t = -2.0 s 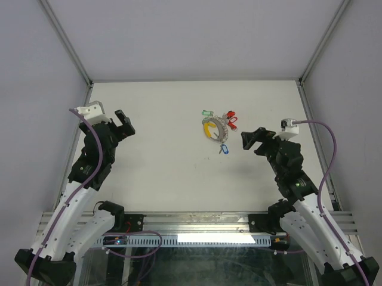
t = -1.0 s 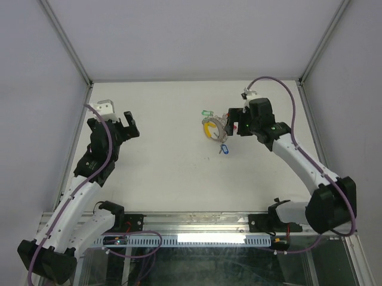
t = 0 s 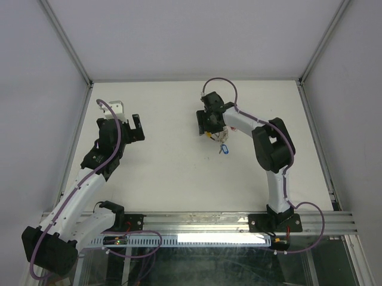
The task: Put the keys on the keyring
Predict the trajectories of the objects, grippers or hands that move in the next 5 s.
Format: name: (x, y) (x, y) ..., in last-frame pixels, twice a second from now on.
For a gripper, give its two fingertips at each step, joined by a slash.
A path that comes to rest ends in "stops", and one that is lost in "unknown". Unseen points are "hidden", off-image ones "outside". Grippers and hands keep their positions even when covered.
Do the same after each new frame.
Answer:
large keyring with yellow handle and tagged keys: (215, 129) (215, 129) (214, 127) (213, 120) (219, 126) (222, 148) (211, 160) (195, 156) (193, 157) stops
robot's left gripper: (117, 129)/(140, 126) (117, 129)/(140, 126) (118, 129)/(140, 127) (118, 129)/(141, 127) (118, 130)/(141, 127) (119, 130)/(141, 127) (119, 130)/(142, 128) (119, 130)/(141, 128) (119, 131)/(141, 128) (119, 131)/(142, 129) (156, 146)/(175, 148)
robot's right gripper: (201, 134)/(212, 132) (203, 133)/(210, 131) (206, 132)/(207, 132) (203, 120)/(205, 119) (208, 123)/(210, 123) (213, 154)/(215, 153) (203, 167)/(204, 165) (186, 164)/(188, 161) (186, 156)/(195, 149) (222, 136)/(230, 136) (222, 152)/(229, 152)

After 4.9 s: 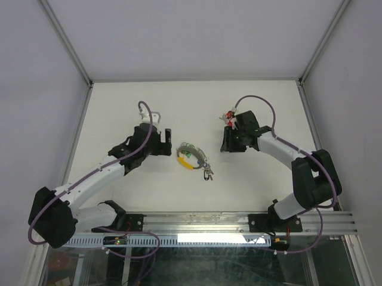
large keyring with yellow handle and tagged keys: (192, 157) (192, 157) (192, 157) (192, 159) (192, 161) (193, 158) (193, 148) (188, 139) (186, 138) stops
robot's left gripper: (150, 143)/(170, 145) (168, 157)/(186, 159) (172, 158)/(186, 157) (178, 157)/(182, 157) (180, 158)/(183, 158) (182, 152)/(185, 152) (182, 139)/(185, 139) (182, 127)/(183, 127) (174, 136)/(183, 136) (180, 140)/(188, 143) (179, 141)/(190, 149)
robot's right gripper: (221, 150)/(229, 150) (222, 151)/(229, 151) (223, 152)/(231, 153) (228, 147)/(236, 147) (227, 150)/(235, 150) (223, 148)/(230, 148) (223, 146)/(229, 143) (225, 136)/(229, 134) (229, 142)/(234, 141) (229, 146)/(234, 145) (227, 148)/(232, 148)

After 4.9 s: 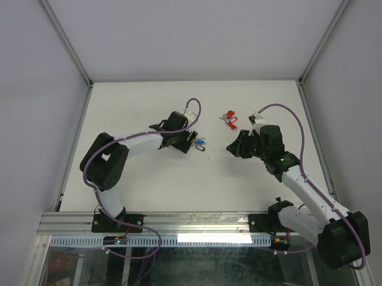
large keyring with yellow handle and tagged keys: (184, 138) (184, 139) (189, 145) (192, 158) (194, 166) (194, 167) (193, 168) (193, 168) (194, 167) (199, 165) (204, 164)
robot's left gripper: (178, 141)/(189, 148) (183, 142)/(193, 151) (196, 153)/(198, 155) (203, 168)/(203, 168) (202, 175)/(203, 176) (205, 174)/(205, 174) (201, 168)/(203, 170) (176, 151)/(185, 155) (175, 159)/(185, 163) (183, 174)/(192, 178) (187, 174)/(197, 179)
robot's right gripper: (227, 148)/(232, 147) (227, 149)/(231, 148) (226, 149)/(231, 149) (232, 146)/(237, 146) (219, 153)/(225, 155) (207, 160)/(212, 162) (213, 165)/(220, 168) (205, 175)/(212, 178) (201, 176)/(209, 180) (206, 159)/(212, 163) (218, 153)/(225, 156)

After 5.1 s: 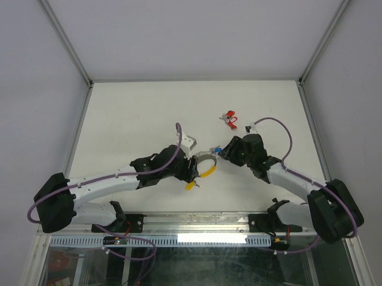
large keyring with yellow handle and tagged keys: (204, 164) (204, 164) (204, 164) (204, 164) (203, 164) (202, 163) (201, 162) (204, 153) (209, 140) (212, 134) (212, 135)
robot's left gripper: (187, 168)/(197, 173) (187, 154)/(198, 160) (193, 153)/(203, 161) (196, 159)/(201, 164) (196, 158)/(199, 161) (196, 157)/(200, 160) (197, 158)/(200, 160) (194, 140)/(205, 146) (193, 127)/(206, 136) (205, 129)/(210, 137) (211, 132)/(212, 134)
robot's right gripper: (219, 153)/(226, 156) (215, 169)/(222, 172) (218, 168)/(225, 172) (219, 168)/(225, 171) (220, 166)/(227, 169) (213, 166)/(221, 172) (209, 165)/(210, 166) (217, 152)/(217, 152) (221, 141)/(221, 141) (221, 135)/(221, 135) (221, 136)/(221, 136)

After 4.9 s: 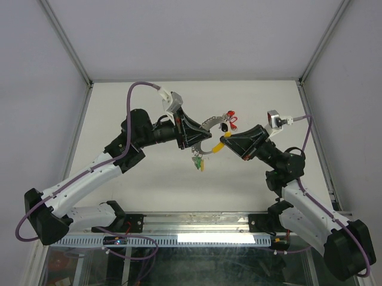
large keyring with yellow handle and tagged keys: (212, 135) (209, 130) (202, 125) (196, 129) (194, 137) (193, 139) (192, 140) (193, 143) stops
robot's left gripper: (211, 131)/(212, 134) (210, 130)/(211, 132) (197, 121)/(199, 123) (194, 124)/(196, 127) (191, 135)/(191, 139) (189, 135)/(189, 139) (188, 135)/(189, 138) (189, 138)/(189, 141) stops
robot's right gripper: (221, 136)/(221, 136) (223, 139)/(223, 136) (233, 129)/(240, 126) (237, 131)/(246, 126) (236, 135)/(244, 125) (235, 140)/(240, 131) (232, 130)/(234, 125) (221, 124)/(222, 121) (208, 136)/(209, 133) (207, 142)/(207, 139) (209, 148)/(210, 144)

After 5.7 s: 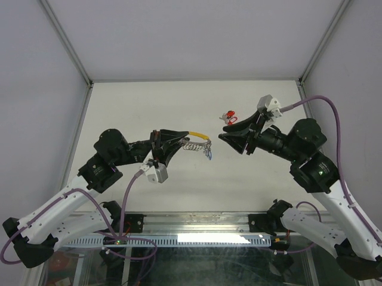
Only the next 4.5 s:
large keyring with yellow handle and tagged keys: (194, 141) (193, 136) (189, 128) (190, 128) (191, 128) (191, 128) (192, 128) (193, 128) (194, 131) (195, 133)
robot's left gripper: (189, 134)/(190, 138) (186, 129)/(188, 133) (183, 122)/(185, 125) (184, 122)/(186, 125) (184, 122)/(186, 125) (185, 122)/(187, 125) (186, 122)/(188, 125) (187, 122)/(189, 126) (188, 124)/(190, 127) (189, 129)/(192, 135)
robot's right gripper: (219, 133)/(222, 127) (218, 129)/(223, 123) (210, 122)/(211, 119) (207, 126)/(208, 123) (204, 128)/(205, 125) (203, 130)/(203, 127) (202, 129)/(202, 128) (201, 129)/(201, 128) (205, 127)/(205, 127) (209, 127)/(209, 127)

